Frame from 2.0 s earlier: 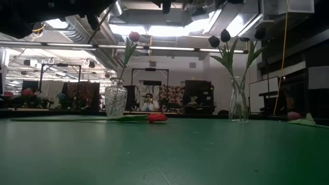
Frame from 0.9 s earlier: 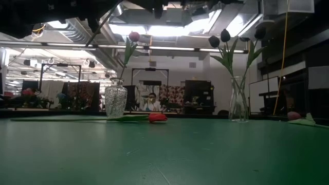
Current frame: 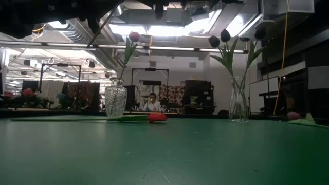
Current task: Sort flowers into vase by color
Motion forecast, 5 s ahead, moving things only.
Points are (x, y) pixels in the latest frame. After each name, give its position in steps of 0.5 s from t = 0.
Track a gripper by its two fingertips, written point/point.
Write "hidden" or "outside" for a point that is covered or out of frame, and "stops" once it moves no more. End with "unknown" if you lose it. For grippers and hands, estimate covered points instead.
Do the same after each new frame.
pink tulip: (126, 63) (126, 63) (126, 63) (121, 62) (119, 62) (120, 62) stops
deep pink tulip: (110, 15) (120, 19) (132, 24) (134, 31) (134, 37) (132, 41) (130, 45) (129, 48) (127, 55) stops
robot's left gripper: outside (124, 12)/(124, 8) (100, 10)/(102, 4) (99, 14)/(101, 8) (99, 14)/(101, 8) (99, 14)/(101, 8) (99, 15)/(101, 10) (99, 15)/(101, 10) (99, 16)/(101, 11) (97, 36)/(99, 32) (100, 61)/(101, 60)
robot's right gripper: outside outside (133, 10)/(133, 10) (134, 27)/(134, 27) (131, 38)/(131, 38) (129, 42)/(129, 42) (125, 45)/(128, 47) (125, 40)/(130, 44) (126, 39)/(134, 43) (142, 38)/(149, 41) (163, 22)/(168, 27)

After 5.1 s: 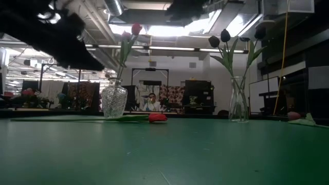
red tulip: (107, 119) (107, 119) (107, 119) (113, 106) (119, 93) (120, 71) (113, 36) (111, 14) (113, 15) stops
robot's left gripper: (102, 69)/(104, 68) (99, 102)/(99, 102) (96, 120)/(95, 121) (96, 122)/(96, 122) (106, 111)/(106, 111) (120, 70)/(120, 70) (118, 8)/(118, 8) outside outside stops
robot's right gripper: (165, 11)/(170, 17) outside/(180, 2) outside/(180, 1) outside/(180, 3) outside/(180, 3) outside outside outside outside outside outside

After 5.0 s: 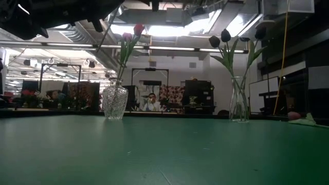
red tulip: (113, 17) (114, 18) (123, 20) (129, 26) (129, 37) (127, 44) (125, 53) stops
robot's left gripper: outside (125, 0)/(125, 0) (122, 14)/(122, 11) (111, 23)/(112, 18) (110, 35)/(112, 31) (110, 39)/(111, 34) (109, 39)/(111, 35) (108, 48)/(109, 44) (107, 50)/(108, 45) (106, 47)/(107, 42) (102, 32)/(101, 25)
robot's right gripper: outside outside outside (129, 11)/(129, 11) (128, 28)/(128, 28) (123, 32)/(127, 36) (128, 30)/(134, 36) (149, 31)/(153, 38) (160, 27)/(161, 35) outside/(178, 5) (235, 1)/(238, 8)

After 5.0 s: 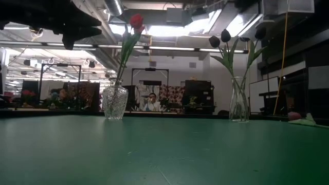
dusty pink tulip: (309, 122) (309, 122) (309, 122) (309, 122) (309, 122) (309, 122) (309, 122) (309, 122) (309, 122) (302, 123) (291, 121)
robot's right gripper: (235, 1)/(238, 8) (274, 17)/(285, 24) (306, 55)/(325, 60) (306, 87)/outside (301, 100)/(325, 100) (306, 104)/outside (307, 99)/outside (310, 110)/outside (314, 126)/outside (320, 126)/(321, 126) (304, 118)/(304, 118)

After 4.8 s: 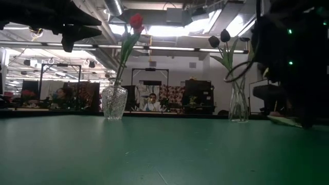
dusty pink tulip: (297, 123) (271, 109) (243, 106) (242, 127) (240, 127) (232, 124) (200, 89) (178, 64) hidden hidden hidden
robot's left gripper: (101, 32)/(101, 24) (101, 31)/(101, 23) (101, 31)/(100, 22) (100, 36)/(100, 27) (100, 38)/(99, 29) (99, 37)/(99, 28) (99, 37)/(99, 28) (99, 37)/(98, 27) (99, 36)/(98, 26) outside outside
robot's right gripper: (307, 123)/(308, 123) (278, 104)/(278, 104) (247, 86)/(249, 86) (228, 104)/(244, 107) (225, 126)/(238, 126) (227, 123)/(228, 123) (193, 90)/(193, 90) (146, 28)/(146, 28) outside outside outside

